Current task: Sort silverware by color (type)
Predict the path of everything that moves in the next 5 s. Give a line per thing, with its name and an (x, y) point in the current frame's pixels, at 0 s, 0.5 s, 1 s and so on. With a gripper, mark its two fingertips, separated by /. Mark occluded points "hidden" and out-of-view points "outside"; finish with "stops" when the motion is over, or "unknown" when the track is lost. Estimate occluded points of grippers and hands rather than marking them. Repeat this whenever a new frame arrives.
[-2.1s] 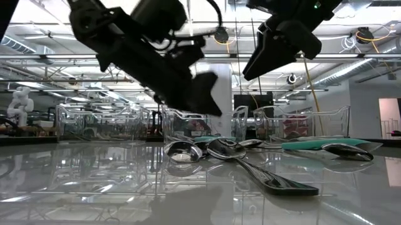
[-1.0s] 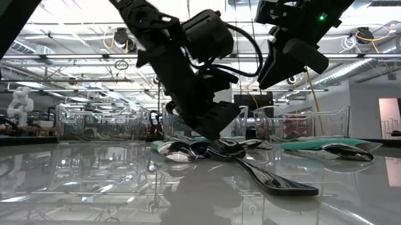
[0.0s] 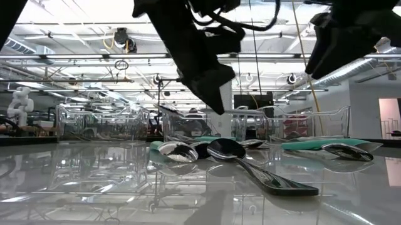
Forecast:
silver fork: (214, 113) (227, 90) (241, 67) (241, 65) (241, 65) (240, 65) (240, 65) (244, 64) (262, 61) (276, 66) (285, 85)
robot's left gripper: (221, 109)/(222, 110) (241, 83)/(241, 83) (254, 65)/(255, 65) (258, 60)/(259, 60) (257, 61)/(258, 61) (257, 61)/(257, 61) (256, 61)/(257, 62) (234, 65)/(242, 69) (213, 44)/(218, 48) (208, 50)/(211, 54) (208, 50)/(210, 54)
robot's right gripper: (313, 77)/(307, 72) (307, 78)/(303, 74) (294, 46)/(287, 50) (289, 58)/(283, 59) (282, 55)/(279, 56) (282, 56)/(277, 57) (280, 58)/(278, 58) (278, 54)/(277, 54) (290, 46)/(289, 47) (303, 45)/(301, 45) (304, 68)/(303, 68)

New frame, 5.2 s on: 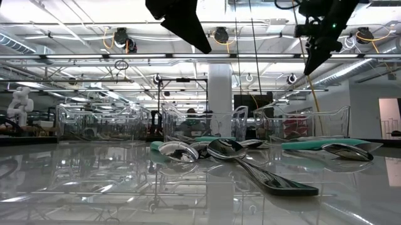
silver fork: (289, 93) (291, 107) (296, 118) (307, 125) stops
robot's right gripper: (305, 73)/(305, 73) (309, 88)/(308, 88) (310, 95)/(309, 95) (313, 101)/(312, 101) (323, 102)/(323, 102) (333, 98)/(333, 98) (342, 101)/(342, 100) (341, 102)/(340, 101) (338, 106)/(337, 105) stops

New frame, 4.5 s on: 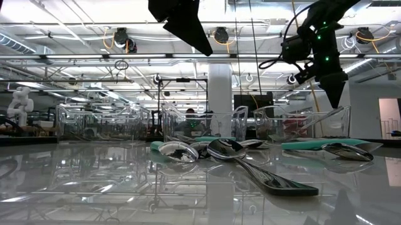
silver fork: (307, 125) (307, 125) (306, 128) (304, 137) stops
teal-handled spoon: (304, 145) (304, 145) (304, 145) (304, 145) (304, 145) (304, 145) (304, 145) (304, 145) (304, 145) (301, 145) (294, 144)
robot's left gripper: (209, 51)/(211, 55) (209, 51)/(211, 55) (209, 51)/(211, 55) (210, 50)/(212, 54) (210, 50)/(212, 54) (214, 49)/(215, 51) (223, 56)/(226, 57) (260, 89)/(263, 94) (270, 116)/(272, 120) (275, 137)/(278, 145) (272, 146)/(273, 150)
robot's right gripper: (338, 106)/(338, 106) (339, 106)/(339, 105) (336, 107)/(335, 105) (336, 106)/(335, 103) (322, 102)/(323, 101) (289, 68)/(289, 71) (294, 79)/(290, 81) (320, 94)/(313, 95) (324, 96)/(316, 96) (320, 96)/(313, 96) (320, 96)/(313, 96)

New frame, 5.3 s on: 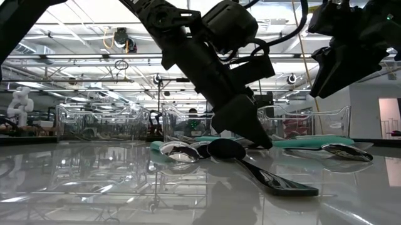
teal-handled spoon: (290, 143) (277, 133) (271, 124) (271, 124) (264, 122) (247, 107) (242, 100) (240, 95) (239, 91) (239, 92) (240, 95)
robot's left gripper: (268, 147)/(268, 148) (261, 125)/(261, 125) (257, 125)/(257, 125) (256, 125)/(256, 125) (254, 122)/(254, 124) (232, 81)/(235, 96) (231, 73)/(232, 90) (225, 74)/(225, 92) (222, 79)/(220, 98) (223, 82)/(222, 94) (226, 94)/(226, 96)
robot's right gripper: (319, 96)/(313, 96) (309, 90)/(302, 89) (310, 112)/(302, 110) (309, 126)/(303, 124) (303, 125)/(301, 125) (274, 111)/(274, 111) (274, 104)/(274, 105) (275, 104)/(274, 105) (270, 98)/(270, 99) stops

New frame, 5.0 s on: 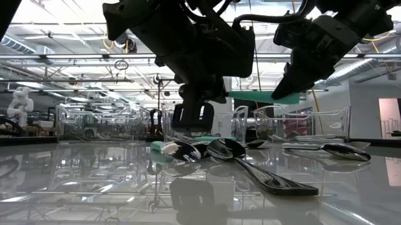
teal-handled spoon: (240, 95) (227, 86) (217, 81) (211, 79) (212, 80) (210, 94) (207, 108) (206, 112) (208, 127) (209, 137) (209, 137)
robot's left gripper: (226, 94)/(226, 96) (223, 97)/(223, 99) (204, 79)/(204, 80) (205, 86)/(205, 87) (209, 83)/(209, 83) (204, 105)/(204, 105) (202, 118)/(202, 118) (200, 120)/(200, 121) (200, 120)/(200, 121) (199, 121)/(200, 122) (202, 104)/(203, 105)
robot's right gripper: (272, 98)/(271, 100) (291, 71)/(288, 78) (296, 50)/(292, 55) (292, 60)/(287, 64) (285, 57)/(281, 60) (288, 60)/(283, 63) (289, 62)/(284, 65) stops

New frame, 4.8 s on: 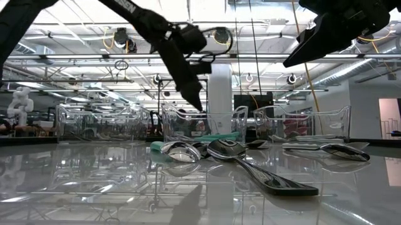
dark metal spoon: (222, 147) (222, 147) (222, 147) (222, 147) (222, 147) (222, 147) (222, 147) (222, 147) (221, 145) (220, 137) (219, 137)
robot's left gripper: (200, 109)/(201, 111) (197, 115)/(196, 116) (208, 113)/(207, 115) (231, 107)/(232, 107) (237, 122)/(240, 124) (238, 128)/(244, 130) (230, 138)/(236, 140) (235, 148)/(242, 150) (234, 151)/(236, 151) (239, 134)/(240, 134) (239, 134)/(239, 134)
robot's right gripper: (290, 62)/(284, 65) (290, 68)/(285, 70) (290, 76)/(285, 78) (305, 87)/(299, 88) (304, 83)/(299, 84) (303, 81)/(297, 82) (303, 81)/(297, 82) (302, 79)/(296, 81) (302, 80)/(296, 81) (301, 79)/(295, 80) (296, 86)/(291, 88)

